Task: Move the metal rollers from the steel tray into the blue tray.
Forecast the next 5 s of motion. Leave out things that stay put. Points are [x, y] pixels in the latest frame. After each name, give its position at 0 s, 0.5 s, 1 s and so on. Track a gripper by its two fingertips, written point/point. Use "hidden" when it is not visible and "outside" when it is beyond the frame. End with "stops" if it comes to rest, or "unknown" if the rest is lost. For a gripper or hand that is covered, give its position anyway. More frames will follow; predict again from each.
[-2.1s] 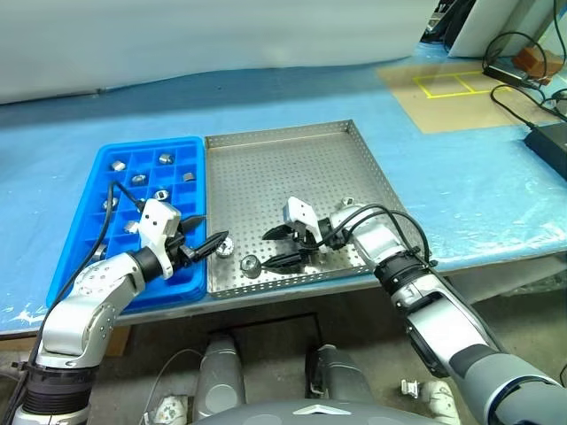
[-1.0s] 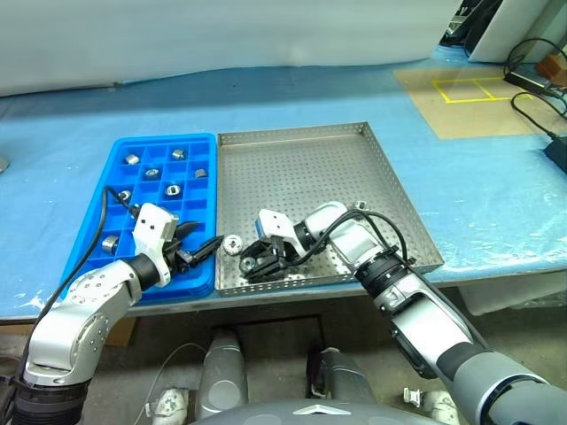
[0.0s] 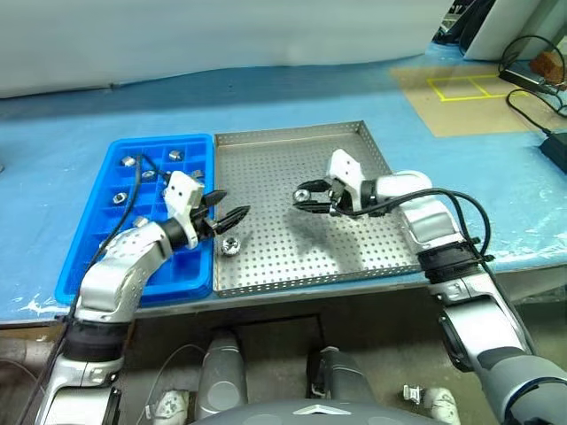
metal roller: [302, 197] [298, 179] [242, 183] [207, 194] [203, 204] [186, 219] [169, 235] hidden [169, 236] stops
metal roller: [230, 246] [218, 250] [231, 245] [256, 240] [275, 238] [255, 242] [236, 245] [221, 247] [230, 244] [236, 241] [223, 196]
metal roller: hidden [341, 206] hidden hidden [414, 232] hidden hidden hidden [361, 210] [363, 210] hidden
left gripper: [227, 192]/[250, 207] [221, 184]/[243, 199] [156, 200]/[183, 213] [118, 214]/[150, 223] [117, 214]/[153, 221] [148, 206]/[179, 216] [178, 198]/[205, 210] [197, 194]/[220, 207] [176, 202]/[202, 214] [168, 203]/[195, 216] [150, 196]/[179, 207]
right gripper: [297, 187]/[293, 205] [295, 168]/[288, 186] [237, 172]/[234, 192] [200, 185]/[201, 204] [193, 195]/[196, 213] [217, 200]/[216, 221] [240, 204]/[237, 229] [255, 211]/[250, 237] [234, 225]/[230, 252] [230, 232]/[227, 254] [220, 187]/[215, 209]

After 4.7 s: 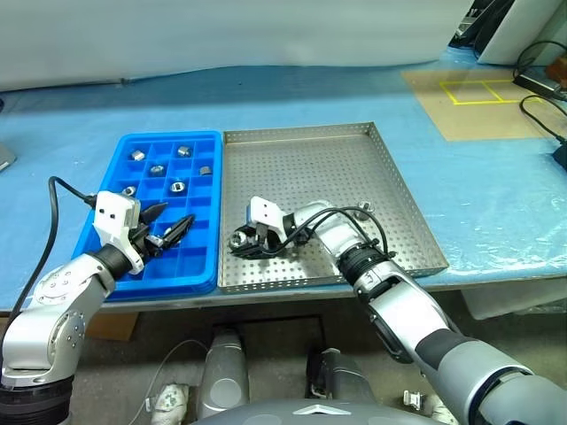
metal roller: [171, 235] [171, 236] [174, 234] [178, 232] [189, 228] [183, 229] [173, 233] [169, 236] hidden hidden hidden
metal roller: [237, 240] [214, 166] [209, 185] [206, 189] [210, 189] [211, 183] [206, 187] [199, 189] hidden hidden [175, 199]
metal roller: [364, 210] hidden [366, 211] [370, 212] [383, 217] [375, 213] [364, 209] [358, 207] [345, 205] [333, 203] [335, 204]
left gripper: [167, 203]/[195, 215] [139, 191]/[169, 201] [123, 194]/[156, 202] [113, 205]/[148, 211] [110, 208]/[145, 212] [140, 189]/[169, 199] [167, 181]/[194, 191] [191, 174]/[216, 185] [234, 168]/[257, 181] [256, 170]/[275, 185] [250, 177]/[269, 190]
right gripper: [233, 232]/[230, 252] [211, 158]/[206, 180] [210, 176]/[201, 197] [207, 181]/[198, 202] [212, 181]/[204, 201] [213, 174]/[204, 196] [240, 166]/[227, 186] [275, 153]/[260, 173] [314, 153]/[297, 172] [331, 171]/[312, 187] [336, 188]/[322, 199]

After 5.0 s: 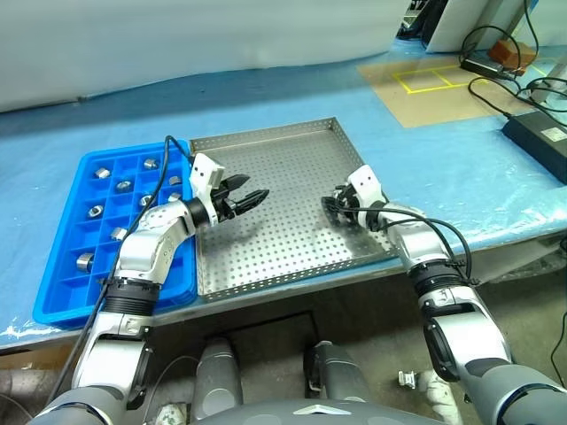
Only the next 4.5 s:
metal roller: hidden [143, 254] [172, 236] hidden hidden hidden [193, 226] [173, 234] hidden hidden
metal roller: [175, 199] hidden [204, 189] [244, 181] [246, 181] [236, 182] [226, 184] [204, 189] hidden [199, 189]
metal roller: [335, 204] [307, 180] [205, 206] [213, 221] [218, 222] [220, 226] [217, 228] [194, 236] [184, 239] [192, 236]
left gripper: [250, 177]/[269, 190] [218, 174]/[239, 187] [130, 220]/[161, 228] [119, 226]/[153, 230] [128, 218]/[161, 224] [135, 212]/[167, 219] [146, 199]/[176, 208] [186, 170]/[211, 182] [219, 164]/[244, 174] [211, 166]/[237, 174]
right gripper: [336, 188]/[322, 199] [298, 170]/[286, 184] [189, 198]/[190, 221] [198, 215]/[201, 237] [206, 211]/[207, 236] [211, 204]/[212, 236] [222, 185]/[218, 219] [256, 137]/[237, 166] [287, 135]/[260, 154] [277, 119]/[251, 139]

